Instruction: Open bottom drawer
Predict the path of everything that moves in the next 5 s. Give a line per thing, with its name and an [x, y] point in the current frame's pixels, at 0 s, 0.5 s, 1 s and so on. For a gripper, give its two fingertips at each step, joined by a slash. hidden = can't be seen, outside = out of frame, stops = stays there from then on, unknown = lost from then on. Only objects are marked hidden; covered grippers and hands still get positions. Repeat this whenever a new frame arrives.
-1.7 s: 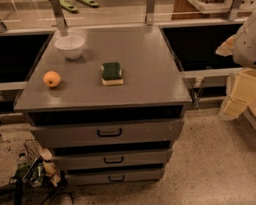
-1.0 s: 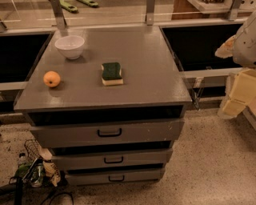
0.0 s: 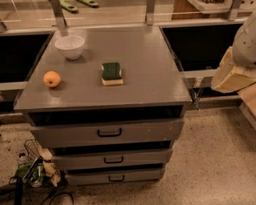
robot gripper with yellow fingers: [212, 84]/[212, 88] [205, 96]/[205, 99] [192, 119]/[193, 122] [175, 145]/[175, 148] [169, 153]/[170, 156] [170, 173]/[171, 175] [170, 192]/[171, 193] [170, 203]/[170, 203] [164, 203]/[164, 203] [156, 203]/[157, 203] [153, 201]/[153, 202]

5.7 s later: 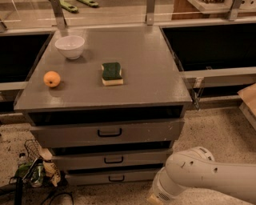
robot gripper with yellow fingers: [148, 197]/[148, 200] [153, 184]/[147, 203] [158, 171]/[150, 203] [157, 173]/[149, 203] [155, 177]/[147, 203] [153, 177]/[144, 203] [150, 178]/[141, 203] [146, 179]/[138, 203] [144, 178]/[134, 203] [141, 177]/[130, 203] [138, 174]/[126, 203]

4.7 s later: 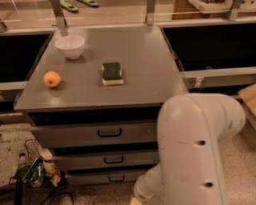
robot gripper with yellow fingers: [140, 176]/[129, 203] [137, 174]/[126, 203] [137, 175]/[125, 203] [136, 173]/[123, 203] [134, 171]/[120, 203] [134, 170]/[119, 203] [132, 169]/[119, 200] [132, 169]/[118, 200] [131, 169]/[118, 201] [131, 168]/[118, 199] [130, 167]/[117, 196]

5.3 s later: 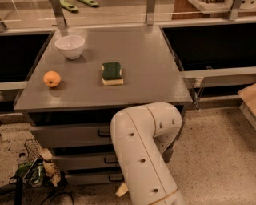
robot gripper with yellow fingers: [130, 166]/[117, 195] [130, 166]/[117, 195] [129, 167]/[116, 196] [128, 168]/[116, 197] [126, 171]/[116, 196] [124, 174]/[116, 195] [120, 180]/[118, 189] [120, 182]/[119, 187] [120, 183]/[119, 186] [121, 184]/[121, 187] [121, 185]/[121, 188]

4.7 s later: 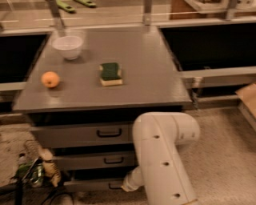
robot gripper with yellow fingers: [122, 185]/[122, 188] [121, 185]/[121, 188] [121, 186]/[121, 189] [121, 186]/[121, 189] [121, 185]/[120, 188] [121, 186]/[121, 188] [122, 186]/[121, 189] [123, 183]/[120, 191] [131, 171]/[118, 203] [131, 172]/[117, 203] [131, 175]/[117, 203]

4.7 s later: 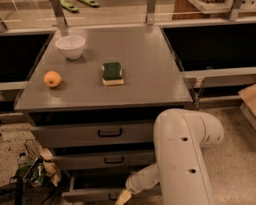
gray drawer with black handle: [115, 185] [115, 185] [115, 185] [115, 186] [115, 187] [115, 187] [115, 187] [115, 188] [116, 189] [116, 191] [116, 193]
robot gripper with yellow fingers: [131, 173]/[117, 203] [131, 177]/[117, 203] [130, 181]/[118, 203] [127, 185]/[119, 201] [124, 190]/[120, 198] [123, 191]/[120, 198] [123, 191]/[120, 199] [123, 192]/[120, 200] [123, 193]/[120, 201] [123, 196]/[121, 203] [123, 201]/[120, 203]

